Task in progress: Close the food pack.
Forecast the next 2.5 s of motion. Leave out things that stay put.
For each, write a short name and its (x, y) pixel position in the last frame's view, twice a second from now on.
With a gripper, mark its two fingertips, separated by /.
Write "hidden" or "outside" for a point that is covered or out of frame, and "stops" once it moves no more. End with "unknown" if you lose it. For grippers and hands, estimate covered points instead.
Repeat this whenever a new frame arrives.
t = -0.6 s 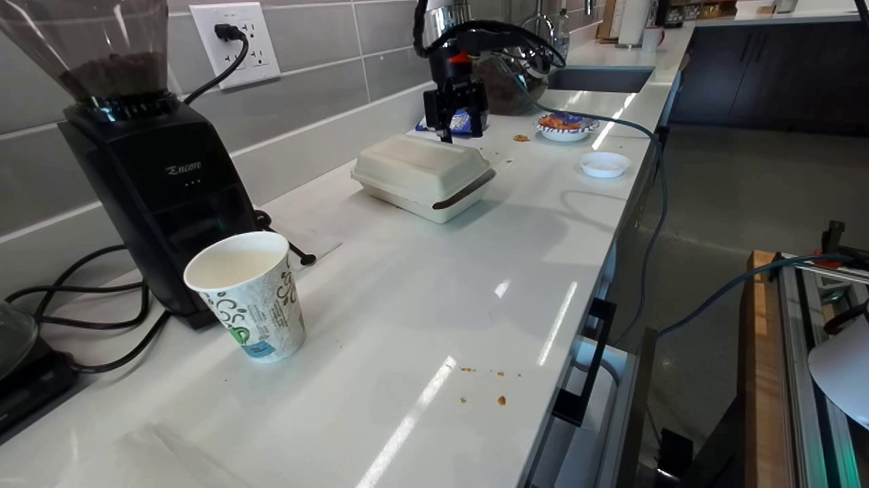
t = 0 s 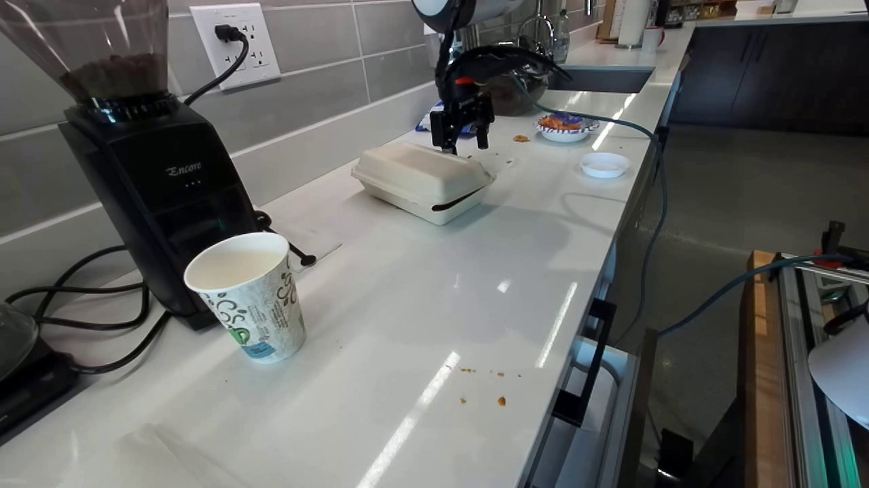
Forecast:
gripper: (483, 148)/(456, 165) (481, 135)/(453, 154) (475, 114)/(446, 132) (455, 87)/(427, 101) (446, 58)/(415, 69) (461, 37)/(429, 46)

